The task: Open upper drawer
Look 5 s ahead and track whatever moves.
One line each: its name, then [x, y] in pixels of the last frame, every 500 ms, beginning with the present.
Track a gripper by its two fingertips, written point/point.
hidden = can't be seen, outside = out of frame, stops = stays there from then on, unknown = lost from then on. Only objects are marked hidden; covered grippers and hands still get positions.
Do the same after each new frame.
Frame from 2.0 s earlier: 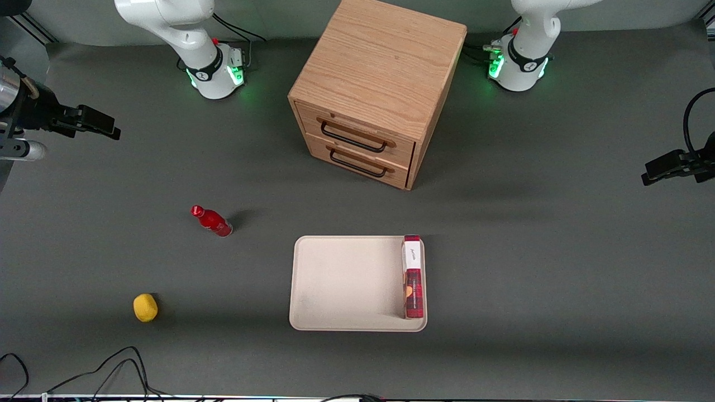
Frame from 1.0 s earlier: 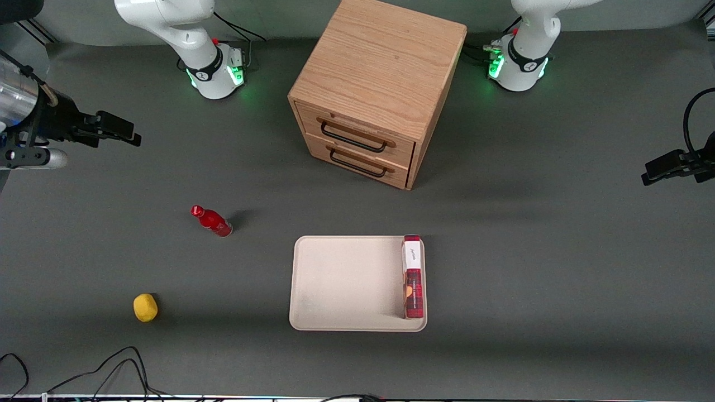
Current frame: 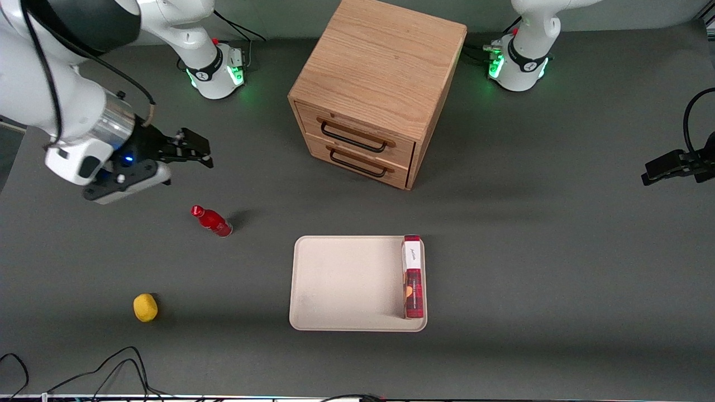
gripper: [171, 180]/[210, 164] [243, 181]/[273, 150] [272, 177]/[293, 142] [301, 176]/[318, 141] [317, 178]/[333, 143] [333, 172]/[348, 139] [336, 167]/[351, 135] [339, 167]/[353, 135] [338, 170]/[353, 139] [339, 173]/[354, 142] [340, 180]/[355, 149]

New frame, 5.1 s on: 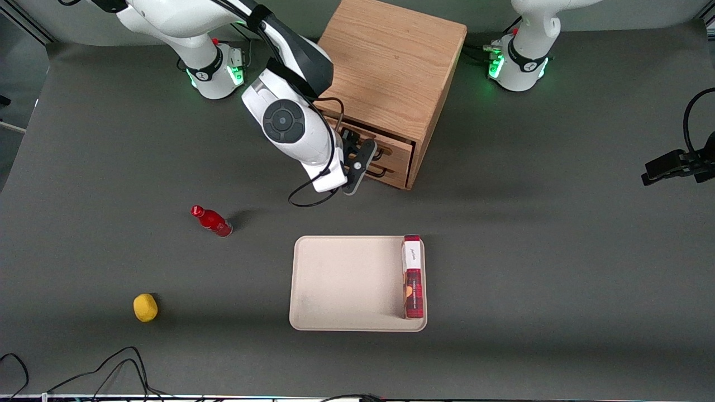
wooden upper drawer with black handle: [370, 97] [369, 99] [366, 105] [364, 110] [362, 114] [361, 117] [360, 120] [358, 124] [355, 131] [351, 140] [348, 146]
gripper: [340, 181]/[355, 150] [340, 184]/[355, 153] [335, 188]/[352, 158] [329, 194]/[347, 163] [327, 196]/[345, 166] [323, 200]/[341, 170] [321, 205]/[339, 175] [319, 209]/[338, 179] [314, 216]/[334, 186] [309, 227]/[329, 197] [307, 235]/[328, 205]

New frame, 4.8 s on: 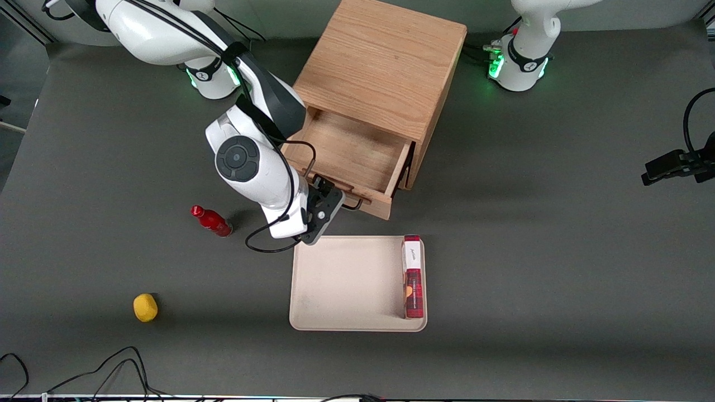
wooden upper drawer with black handle: [350, 143] [347, 149] [345, 154] [342, 159] [339, 167] [337, 172] stops
gripper: [309, 230]/[329, 200] [306, 238]/[326, 208] [304, 243]/[324, 212] [300, 249]/[320, 218] [293, 255]/[315, 224] [288, 260]/[310, 229] [271, 250]/[295, 218] [208, 209]/[241, 182] [129, 164]/[172, 147] [94, 168]/[136, 166] [91, 172]/[132, 174]

